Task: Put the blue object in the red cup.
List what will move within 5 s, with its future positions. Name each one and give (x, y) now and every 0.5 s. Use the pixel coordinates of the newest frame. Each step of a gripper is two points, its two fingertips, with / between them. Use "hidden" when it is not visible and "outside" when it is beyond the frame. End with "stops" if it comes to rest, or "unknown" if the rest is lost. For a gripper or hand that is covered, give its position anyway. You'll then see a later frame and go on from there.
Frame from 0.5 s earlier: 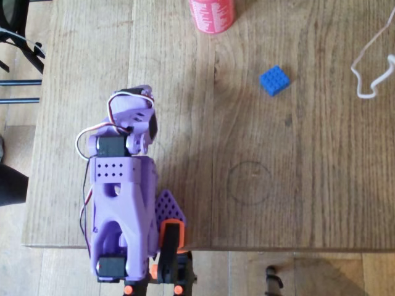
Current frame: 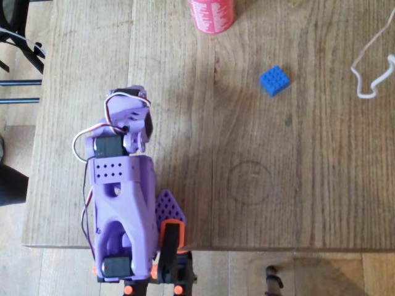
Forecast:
purple robot gripper: (144, 91)/(141, 87) (159, 94)/(158, 90) (175, 97)/(175, 92) (218, 74)/(219, 66) (253, 66)/(255, 59) (260, 67)/(264, 60) (262, 77)/(268, 67) (257, 85)/(264, 68) (255, 103)/(267, 74) (264, 97)/(273, 76) outside

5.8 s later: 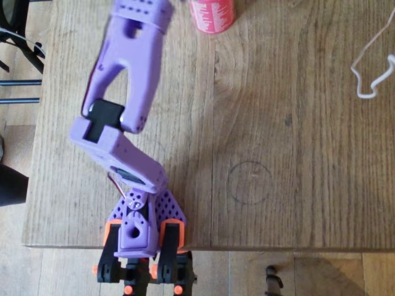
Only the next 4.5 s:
purple robot gripper: outside outside outside outside outside outside outside (127, 61)/(122, 57) (145, 97)/(142, 93) (145, 97)/(142, 93)

